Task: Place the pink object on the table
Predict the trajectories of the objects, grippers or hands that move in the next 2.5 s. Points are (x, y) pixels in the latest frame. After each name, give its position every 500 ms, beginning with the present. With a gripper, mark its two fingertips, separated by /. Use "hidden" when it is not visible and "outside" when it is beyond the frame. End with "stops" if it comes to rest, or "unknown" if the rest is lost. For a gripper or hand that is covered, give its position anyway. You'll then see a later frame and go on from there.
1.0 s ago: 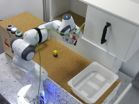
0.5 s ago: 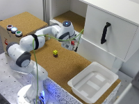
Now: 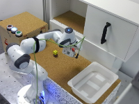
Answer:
pink block: (73, 50) (74, 56) (73, 61) (73, 65) (75, 67) (75, 67)
gripper: (75, 49)/(72, 48) (77, 55)/(74, 54) (75, 60)/(73, 58) (75, 63)/(73, 62) (77, 65)/(75, 64) (78, 64)/(74, 61)

